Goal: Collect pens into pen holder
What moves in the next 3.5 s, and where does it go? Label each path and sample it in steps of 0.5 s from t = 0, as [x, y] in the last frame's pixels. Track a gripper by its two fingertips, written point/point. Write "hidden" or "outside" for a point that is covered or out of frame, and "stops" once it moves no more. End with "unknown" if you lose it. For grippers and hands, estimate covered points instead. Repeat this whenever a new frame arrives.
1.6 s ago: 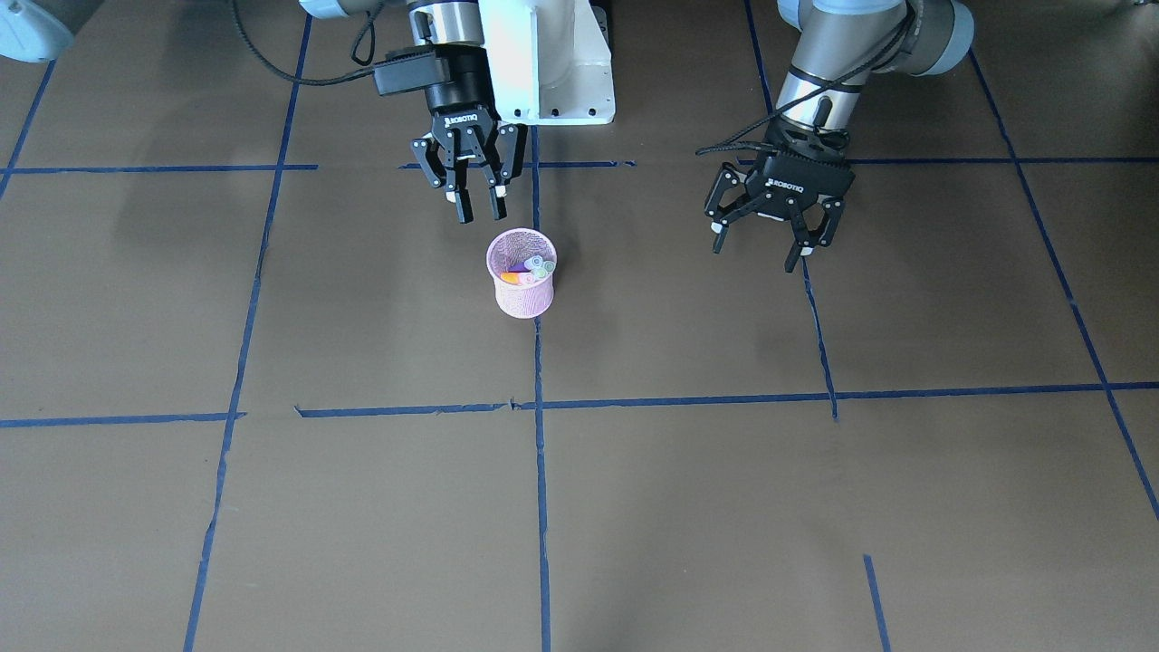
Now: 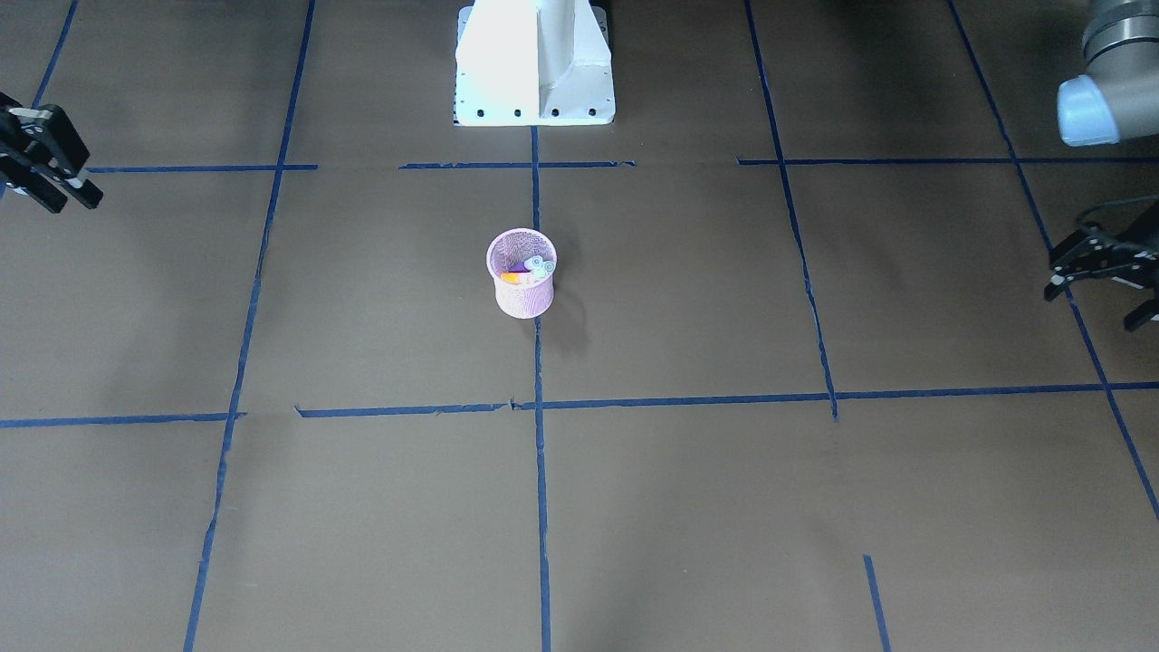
robot's left gripper: [1132, 321]/[1059, 293] outside/[1133, 266] outside/[1147, 250] outside outside outside outside outside
robot's right gripper: [92, 202]/[59, 206] outside outside outside outside outside outside outside

